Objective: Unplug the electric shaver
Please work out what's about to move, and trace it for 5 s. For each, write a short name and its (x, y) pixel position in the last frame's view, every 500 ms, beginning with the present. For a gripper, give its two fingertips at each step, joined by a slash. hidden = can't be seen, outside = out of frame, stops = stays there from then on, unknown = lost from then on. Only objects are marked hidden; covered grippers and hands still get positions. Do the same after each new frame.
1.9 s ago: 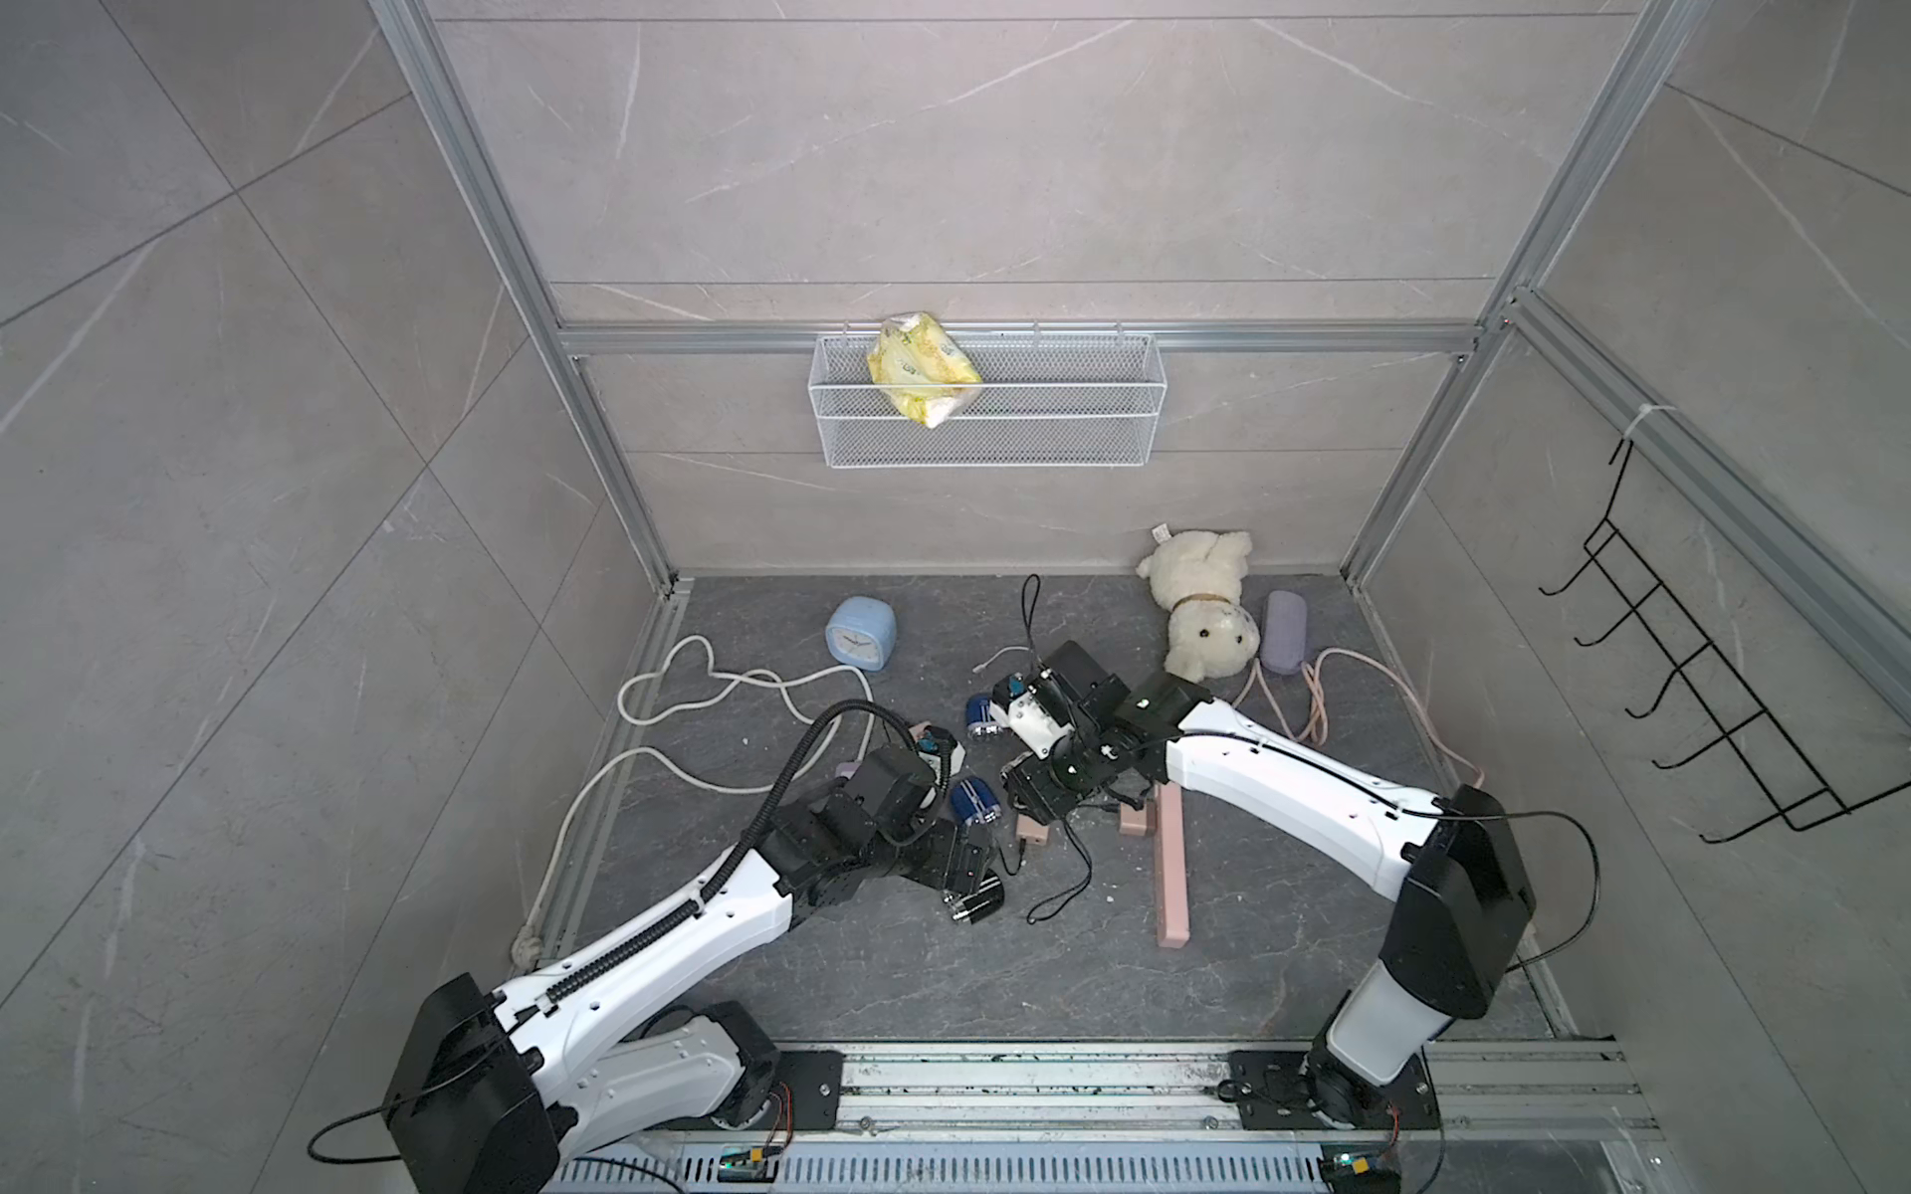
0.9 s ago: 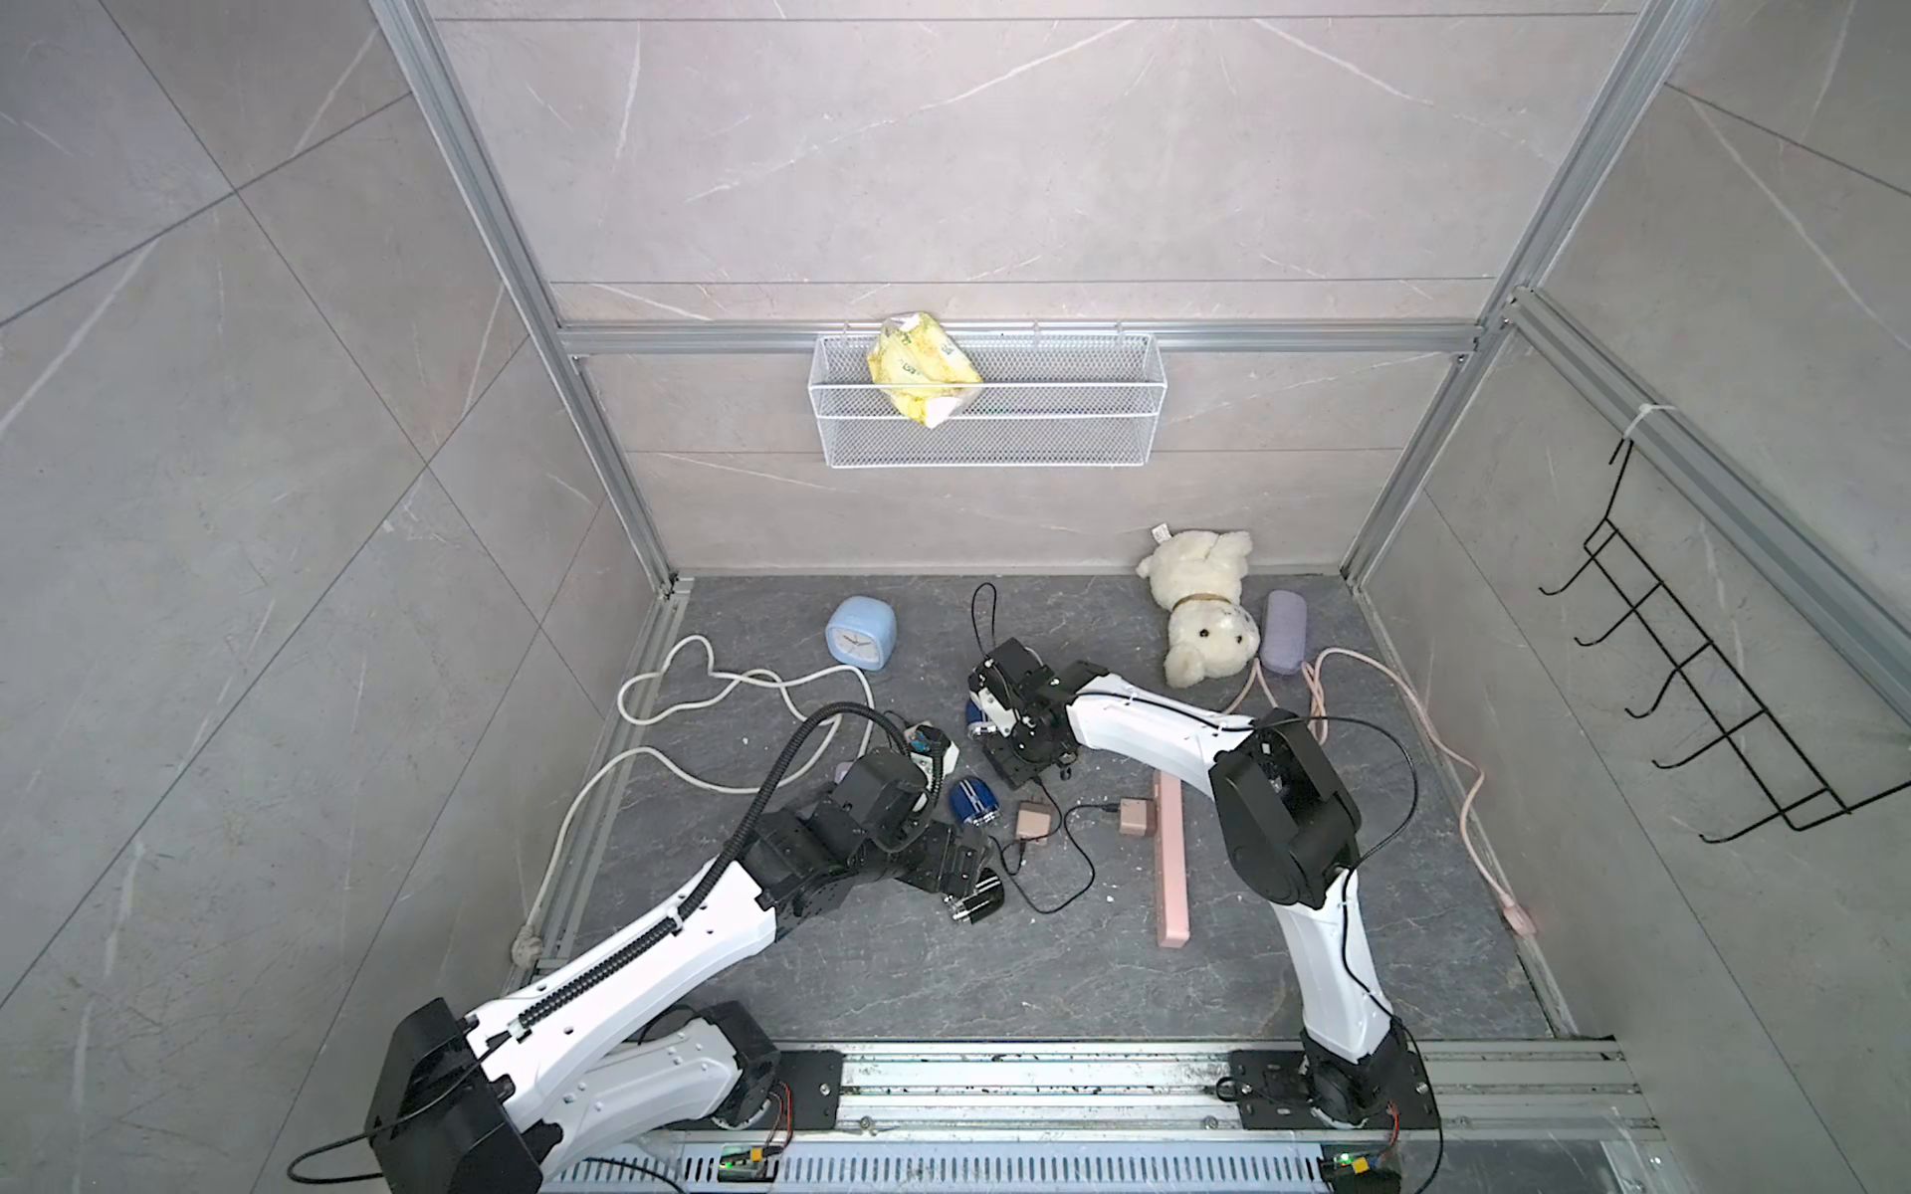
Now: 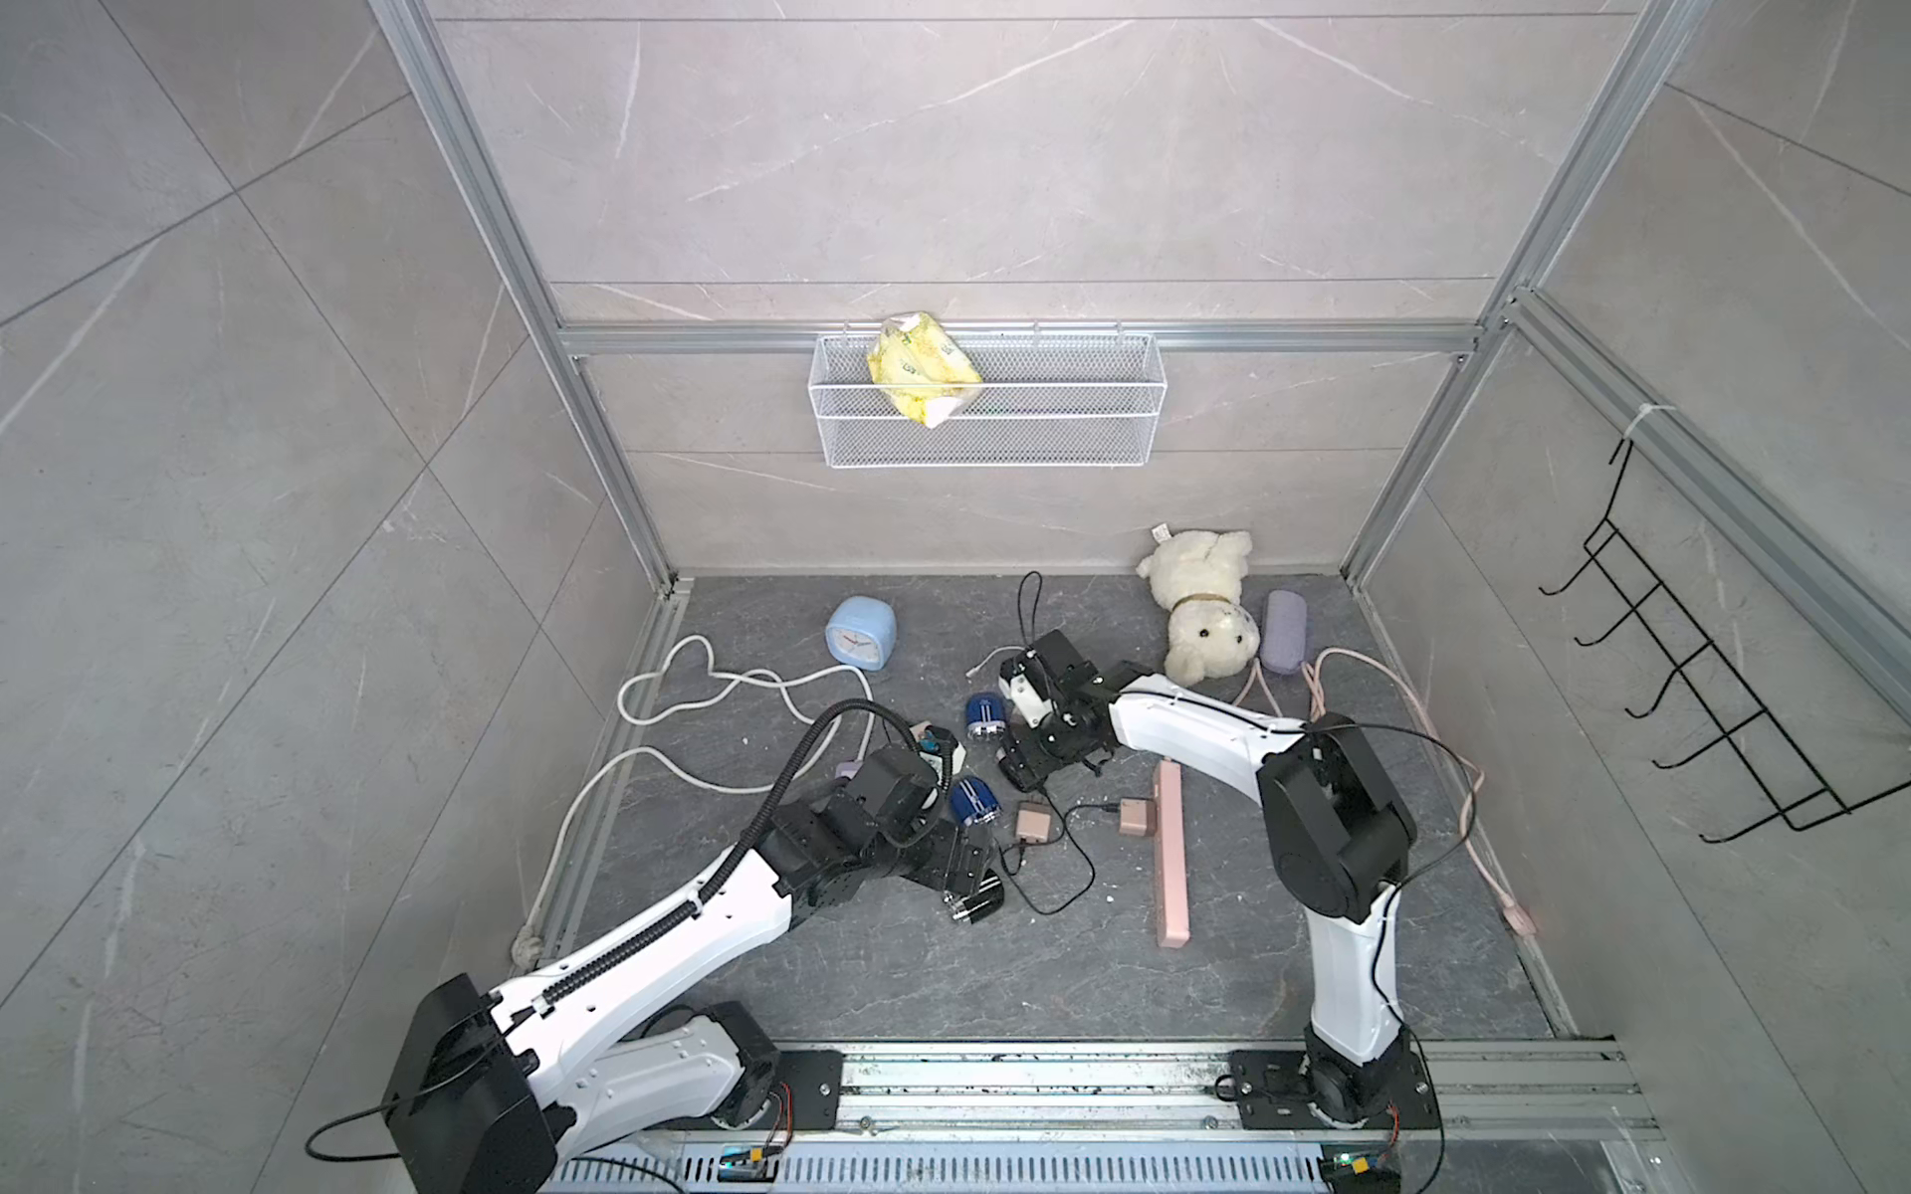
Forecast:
black electric shaver: (1024, 767) (1024, 767) (1024, 767) (1024, 767) (1024, 767) (1032, 767) (1039, 767) (1059, 763) (1109, 748) (1150, 738) (1150, 741)
black charging cable: (1060, 857) (1060, 857) (1060, 857) (1060, 857) (1060, 857) (1060, 857) (1060, 857) (1060, 848) (1060, 823) (1060, 803) (1060, 803)
robot's left gripper: (924, 827)/(995, 852) (963, 747)/(1033, 779) (966, 758)/(1035, 759) (991, 772)/(1058, 764) (997, 770)/(1063, 761) (1010, 771)/(1073, 764) (1026, 774)/(1064, 771) (1036, 769)/(1071, 766) (1045, 755)/(1080, 752) (1107, 712)/(1157, 734) (1116, 729)/(1160, 772)
robot's right gripper: (1011, 768)/(1053, 745) (1085, 760)/(1137, 753) (1122, 791)/(1180, 787) (1120, 798)/(1177, 794) (1118, 797)/(1175, 794) (1116, 800)/(1173, 795) (1115, 802)/(1171, 797) (1102, 809)/(1152, 805) (1106, 798)/(1157, 793) (1143, 775)/(1201, 774) (1200, 748)/(1263, 754)

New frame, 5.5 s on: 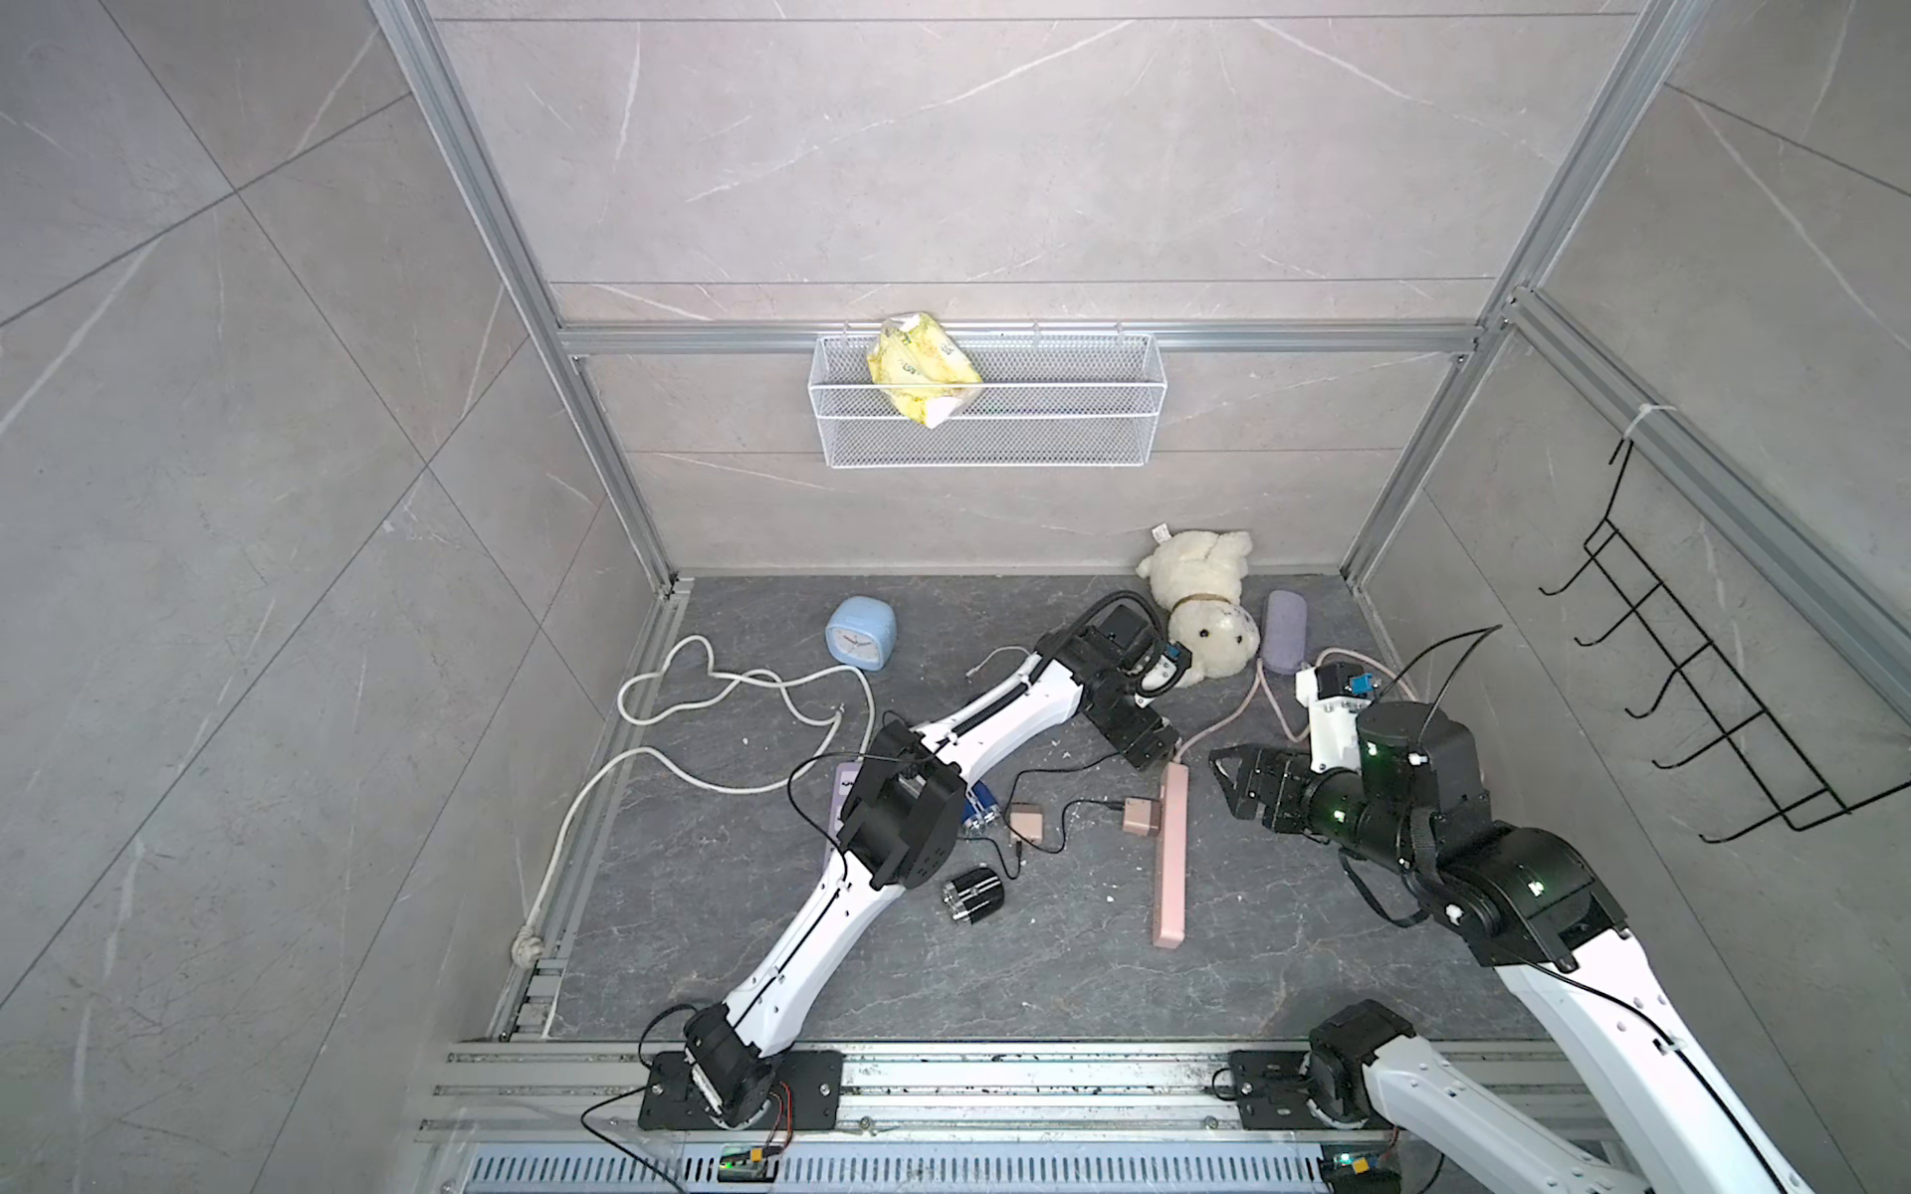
black electric shaver: (1150, 743) (1153, 746) (1156, 746) (1156, 746) (1156, 746) (1156, 746) (1156, 746) (1156, 746) (1156, 746) (1140, 732) (1098, 709)
robot's left gripper: (1125, 716)/(1170, 761) (1129, 722)/(1171, 766) (1143, 722)/(1181, 762) (1155, 725)/(1176, 746) (1139, 736)/(1152, 747) (1127, 702)/(1170, 743) (1138, 716)/(1178, 759) (1141, 721)/(1179, 765) (1152, 730)/(1175, 757) (1130, 738)/(1156, 764) (1089, 682)/(1126, 698)
robot's right gripper: (1212, 757)/(1277, 763) (1204, 761)/(1268, 766) (1204, 763)/(1265, 767) (1210, 765)/(1263, 769) (1212, 781)/(1259, 784) (1204, 790)/(1254, 792) (1206, 789)/(1257, 792) (1199, 791)/(1250, 794) (1201, 791)/(1249, 793) (1195, 795)/(1242, 797) (1157, 816)/(1186, 819)

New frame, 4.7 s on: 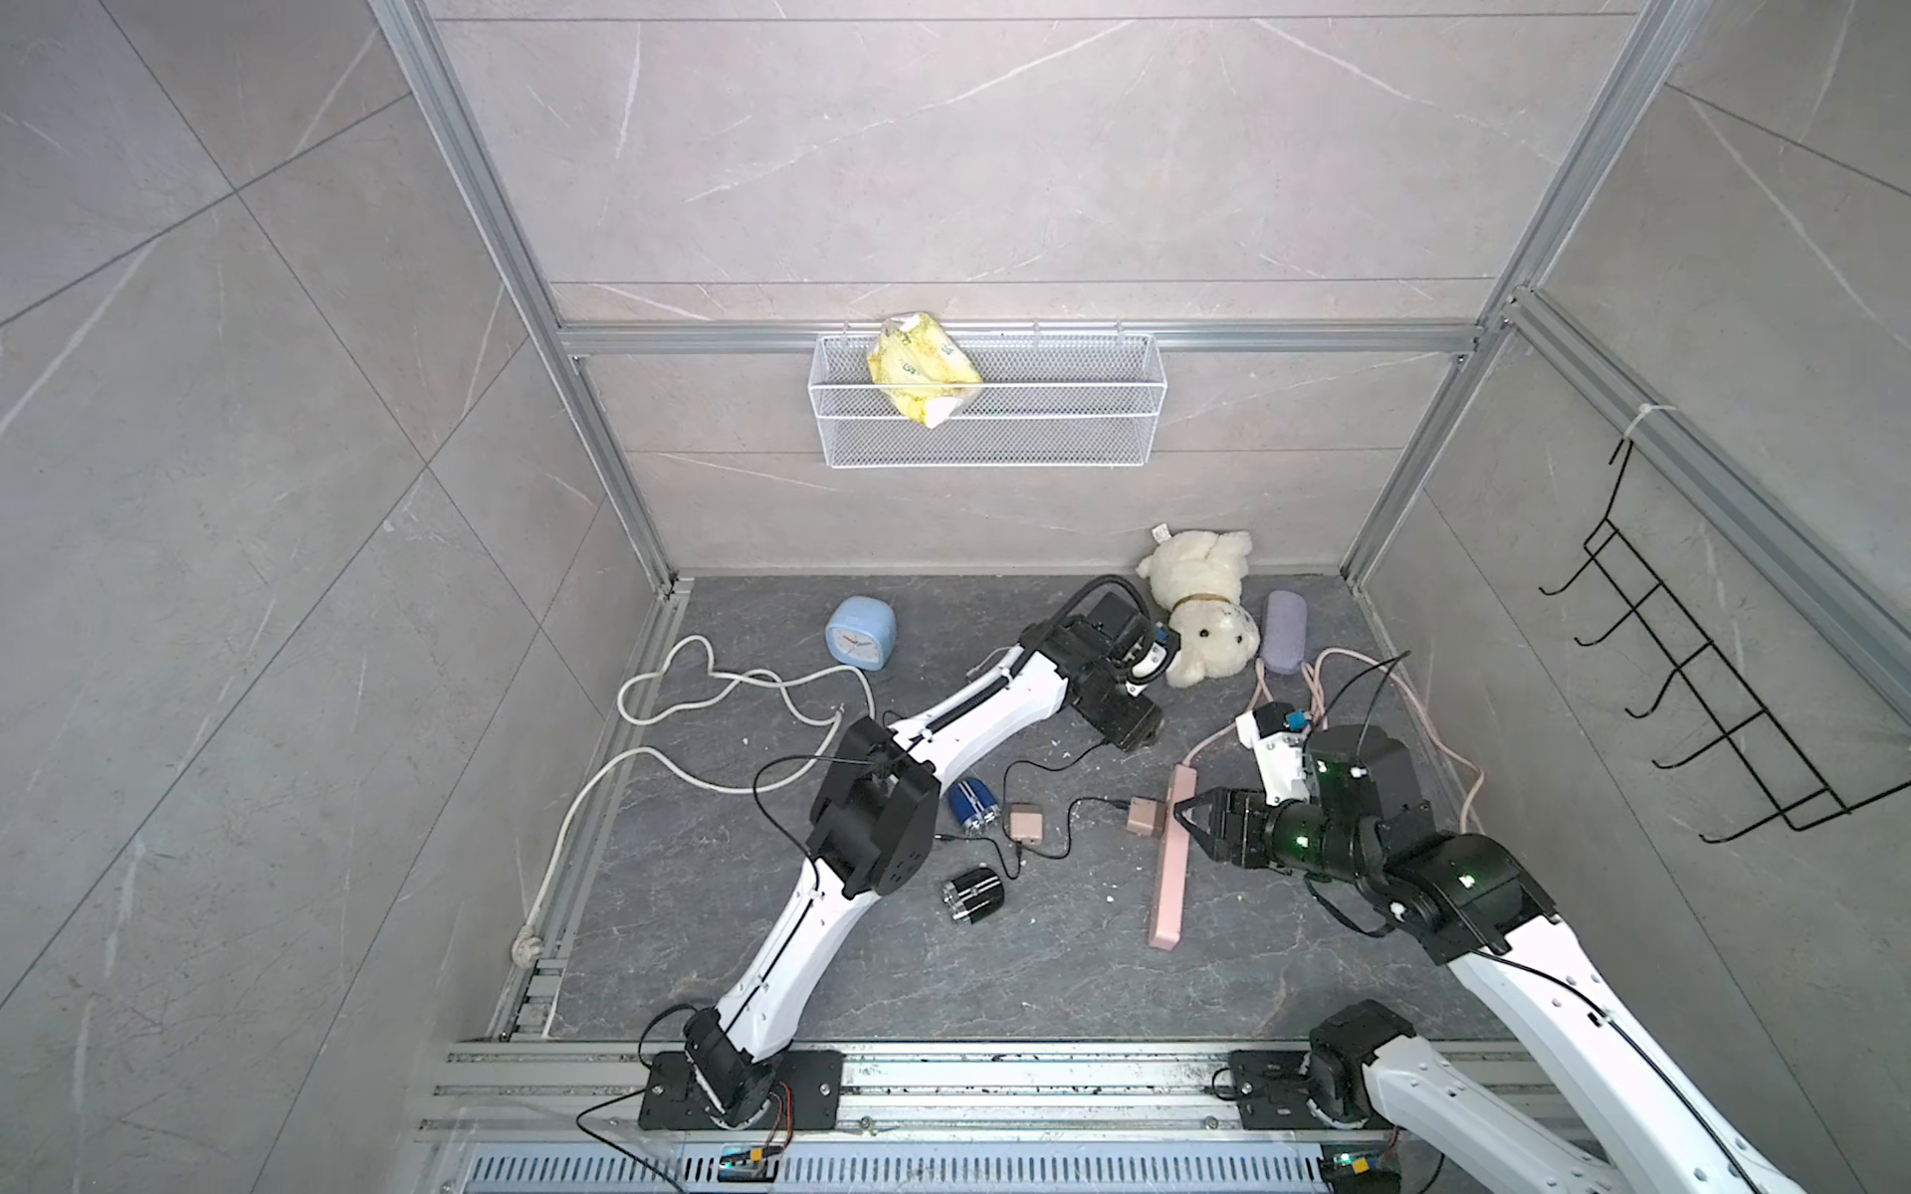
black electric shaver: (1132, 725) (1075, 698) (1078, 722) hidden hidden hidden hidden hidden hidden hidden hidden
robot's left gripper: (1124, 714)/(1154, 738) (1070, 687)/(1109, 697) (1064, 702)/(1105, 711) (1026, 693)/(1070, 700) (1024, 704)/(1068, 711) (1029, 701)/(1073, 706) (1036, 704)/(1081, 710) (1028, 706)/(1073, 716) (1016, 709)/(1059, 720) (1001, 651)/(1045, 658) (965, 713)/(1010, 721)
robot's right gripper: (1176, 810)/(1216, 811) (1137, 804)/(1159, 809) (1057, 792)/(1069, 797) (1066, 776)/(1071, 782) (1027, 776)/(1030, 779) (1029, 766)/(1033, 768) (1029, 767)/(1030, 767) (1021, 776)/(1022, 776) (1006, 788)/(1007, 788) (987, 849)/(988, 849) (1076, 776)/(1078, 775)

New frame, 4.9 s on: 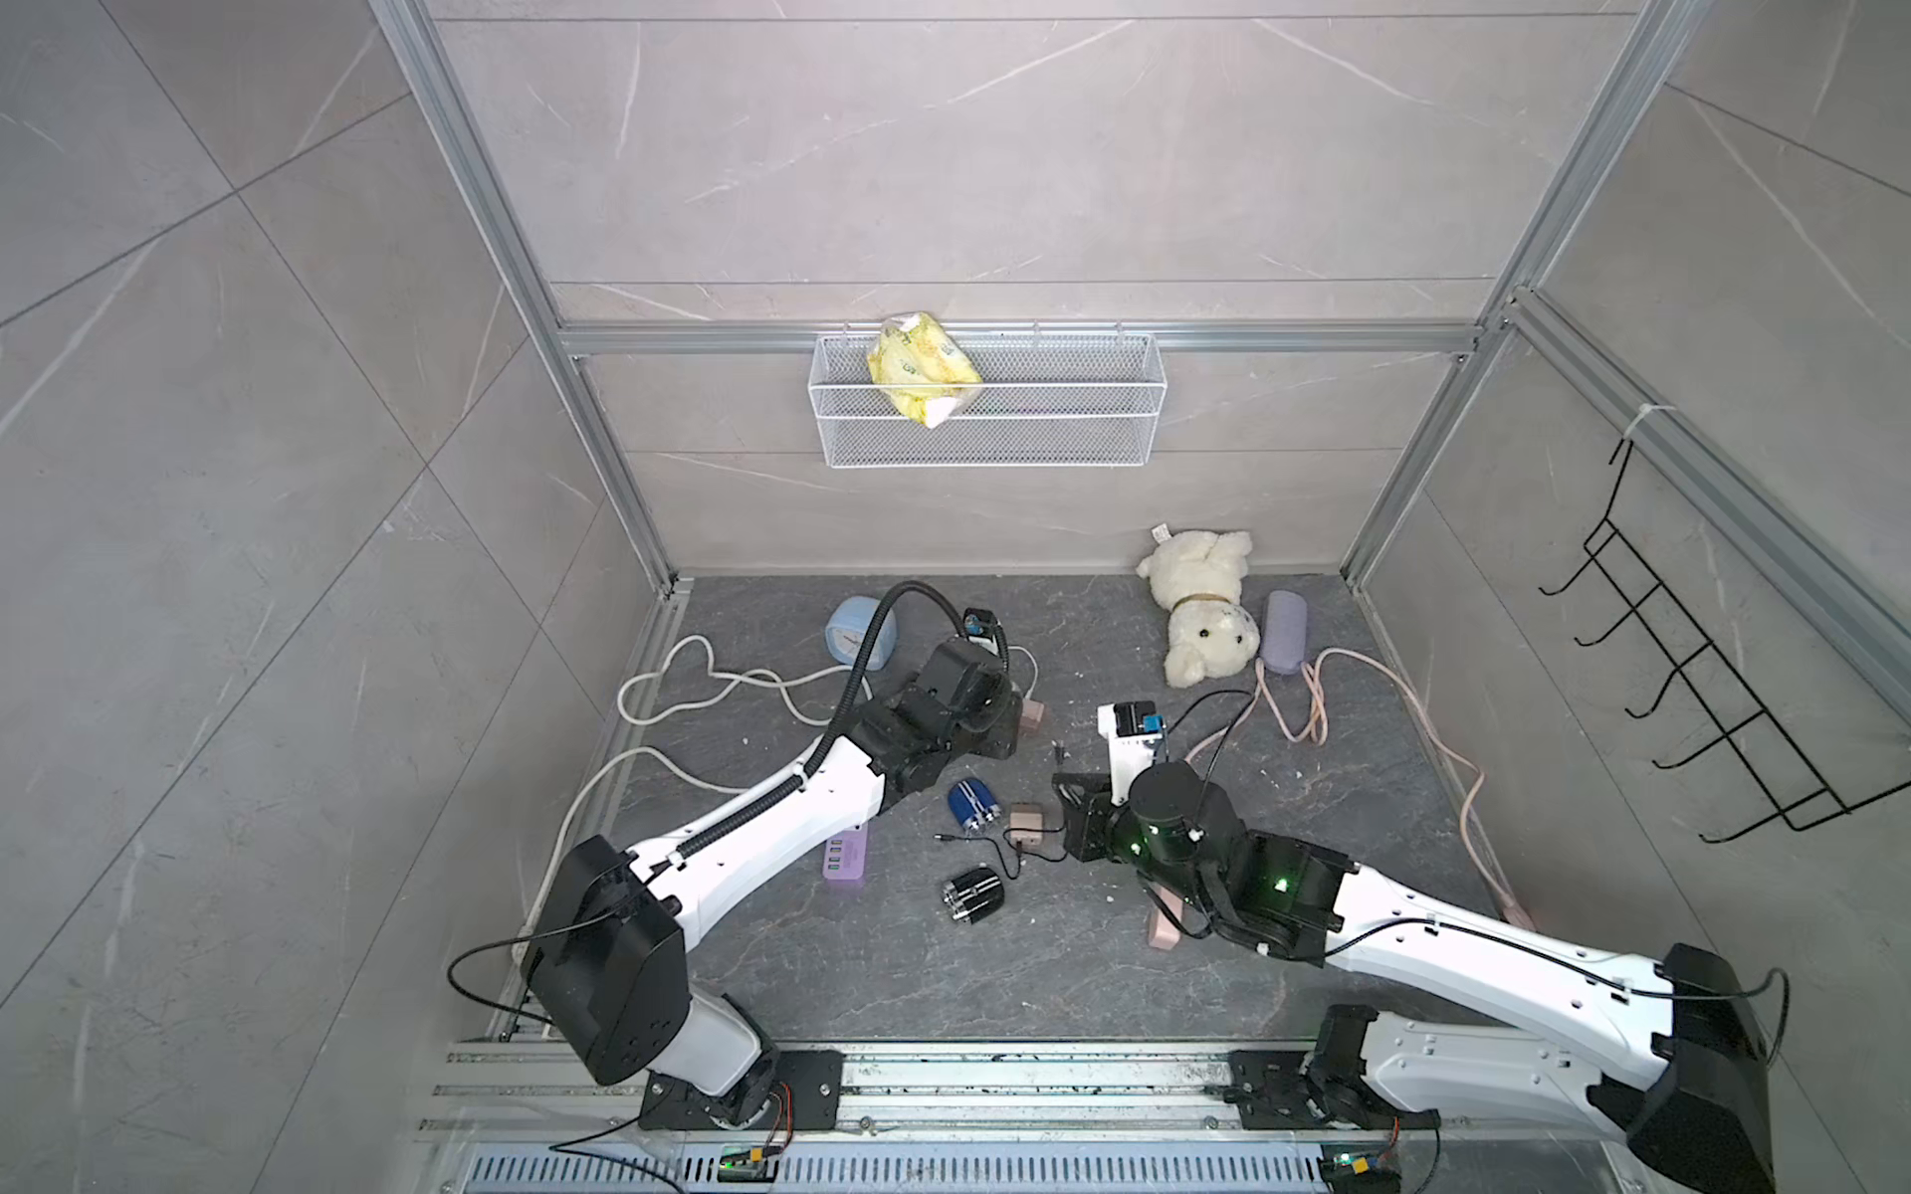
robot's left gripper: (974, 699)/(1017, 708) (936, 777)/(980, 782) (905, 841)/(949, 841) (903, 854)/(947, 852) (908, 857)/(951, 854) (907, 858)/(949, 853) (898, 860)/(943, 854) (866, 859)/(941, 849) (901, 836)/(974, 832) (909, 830)/(982, 830) (925, 830)/(999, 839)
robot's right gripper: (1055, 779)/(1056, 779) (1125, 761)/(1126, 761) (1132, 748)/(1133, 748) (1124, 758)/(1126, 758) (1118, 765)/(1120, 764) (1110, 772)/(1112, 771) (1097, 779)/(1099, 778) (1079, 781)/(1080, 780) (1038, 772)/(1047, 770) (1046, 756)/(1083, 751) (1142, 837)/(1193, 836)

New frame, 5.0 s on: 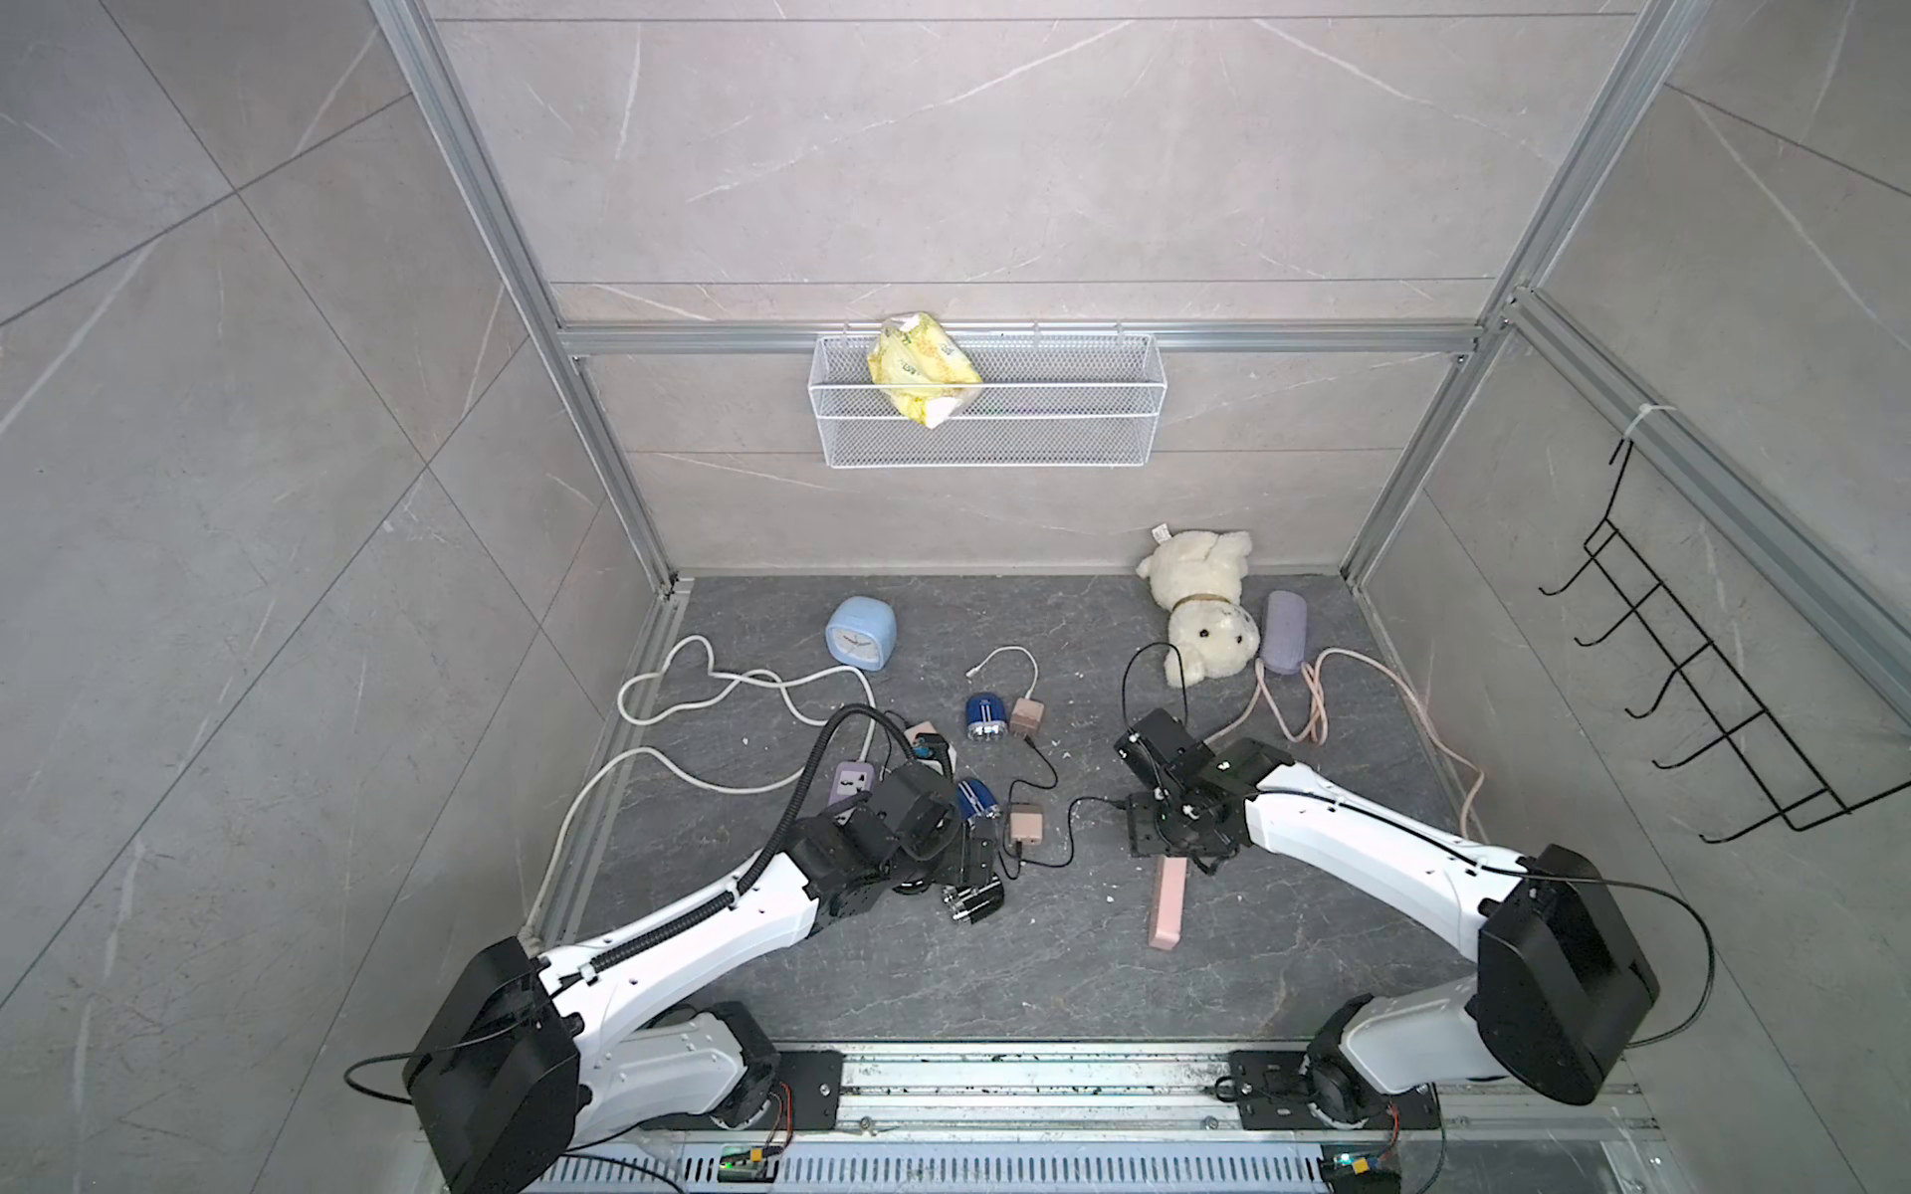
pink power strip: (1174, 857) (1174, 857) (1174, 857) (1180, 830) (1180, 819) (1174, 821) (1165, 824) (1165, 824) (1167, 815) stops
pink charger plug: (1144, 815) (1144, 815) (1135, 818) (1138, 790) (1135, 783) (1126, 788) (1120, 794) (1120, 794) (1124, 780) stops
robot's left gripper: (923, 832)/(997, 840) (940, 817)/(1013, 829) (951, 809)/(1023, 823) (1025, 746)/(1094, 773) (1062, 717)/(1119, 744) (1092, 729)/(1141, 758) (1107, 749)/(1149, 779) (1114, 776)/(1142, 794) (1116, 788)/(1140, 801) stops
robot's right gripper: (1138, 834)/(1189, 833) (1155, 864)/(1205, 867) (1162, 875)/(1183, 877) (1165, 844)/(1185, 843) (1170, 839)/(1189, 835) (1160, 844)/(1179, 838) (1153, 846)/(1171, 840) (1152, 846)/(1171, 840) (1158, 841)/(1177, 835) stops

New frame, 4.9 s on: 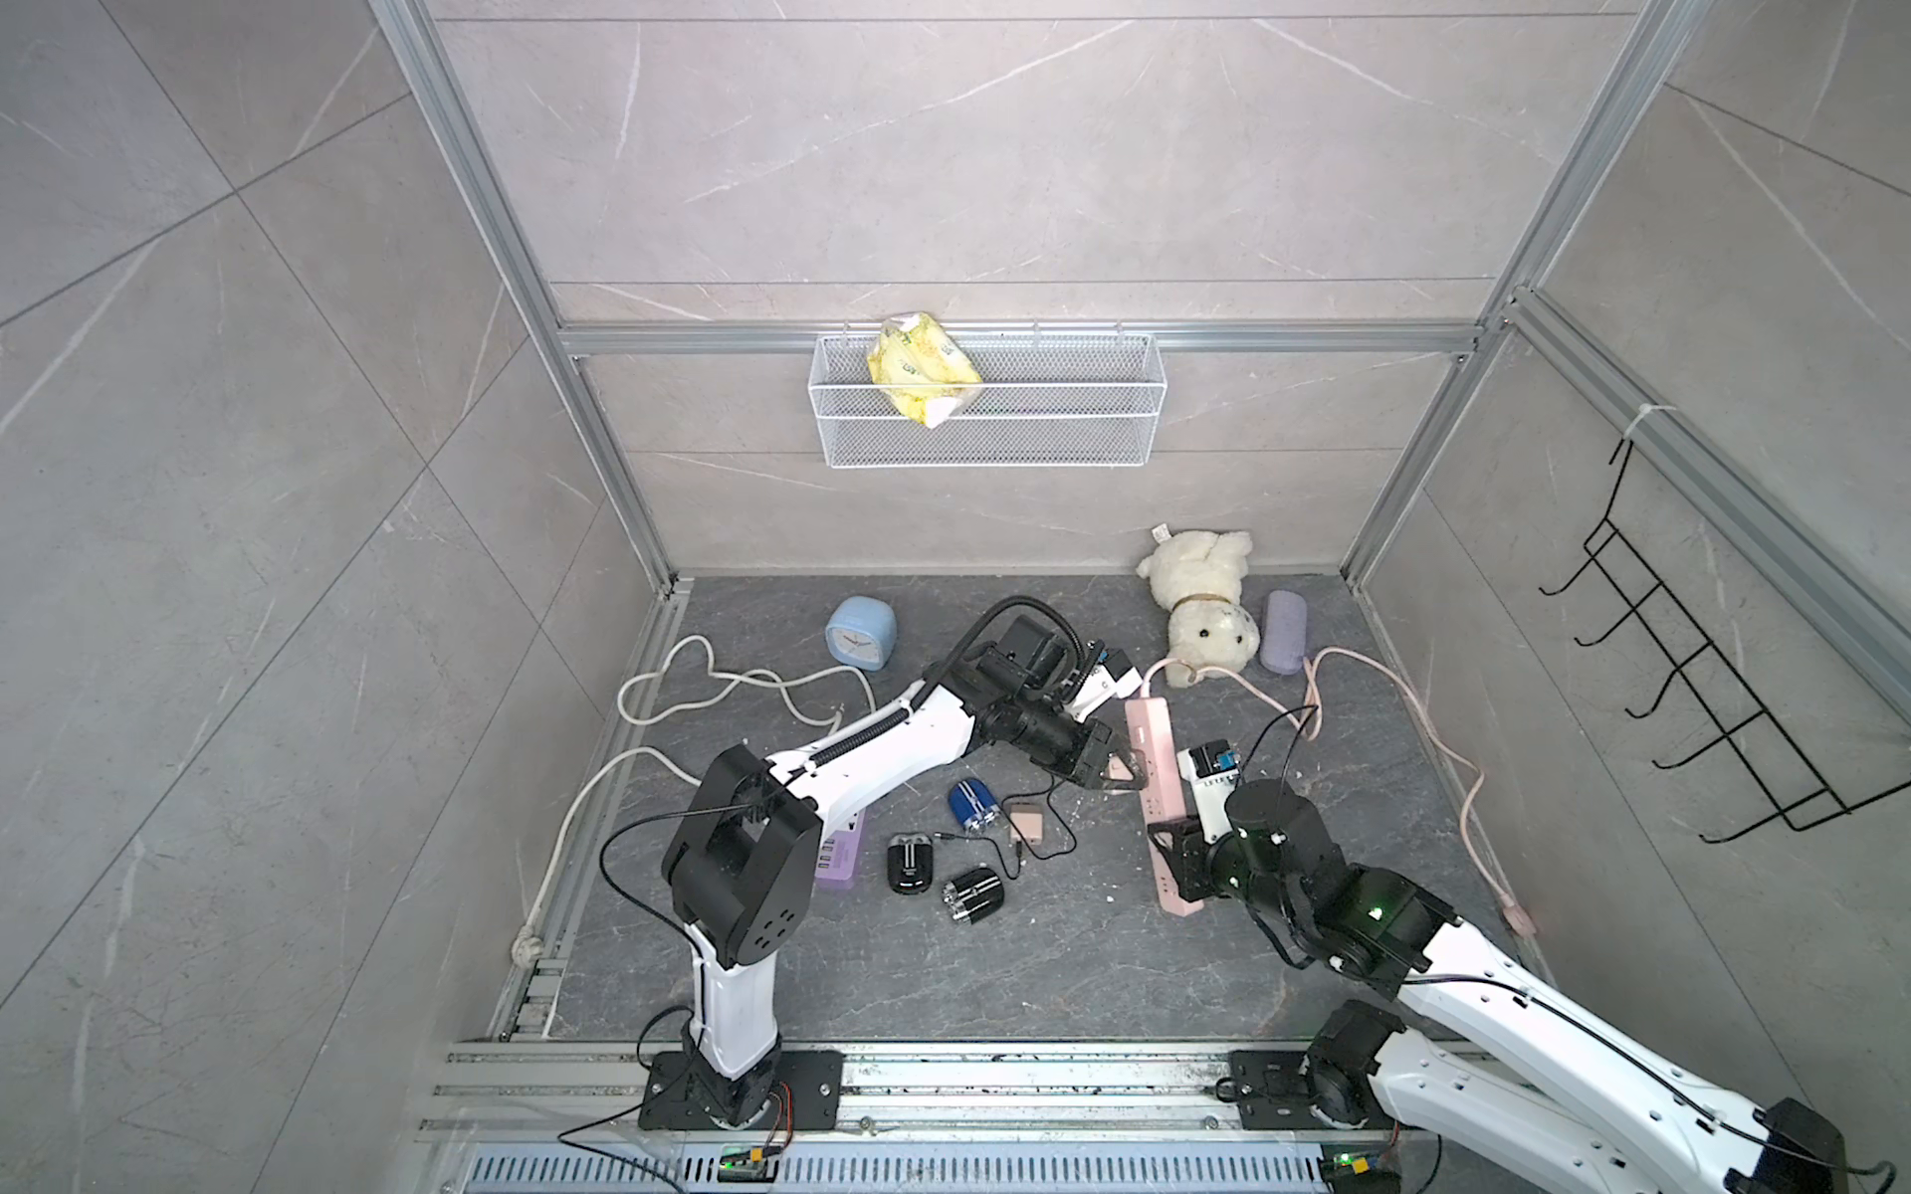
pink power strip: (1165, 806) (1153, 800) (1151, 792) (1158, 783) (1208, 801) (1225, 813) (1215, 817) (1211, 825) stops
pink charger plug: (1120, 770) (1111, 767) (1109, 757) (1105, 749) (1096, 744) (1096, 740) (1110, 743) (1128, 754) (1147, 764) (1117, 767) (1116, 770)
black charging cable: (1054, 806) (1051, 806) (1053, 804) (1052, 801) (1042, 795) (1038, 789) (1054, 793) (1078, 801) (1102, 809) stops
robot's left gripper: (1130, 781)/(1144, 786) (1119, 778)/(1133, 784) (1116, 766)/(1130, 772) (1110, 752)/(1125, 758) (1098, 750)/(1110, 758) (1099, 758)/(1111, 766) (1133, 698)/(1146, 706) (1176, 719)/(1190, 730) (1149, 771)/(1164, 778) (1117, 764)/(1134, 768) (1115, 769)/(1140, 774)
robot's right gripper: (1152, 828)/(1171, 823) (1143, 824)/(1162, 818) (1142, 814)/(1160, 809) (1139, 807)/(1157, 803) (1226, 835)/(1248, 839) (1208, 844)/(1228, 850) (1200, 841)/(1217, 852) (1194, 848)/(1209, 859) stops

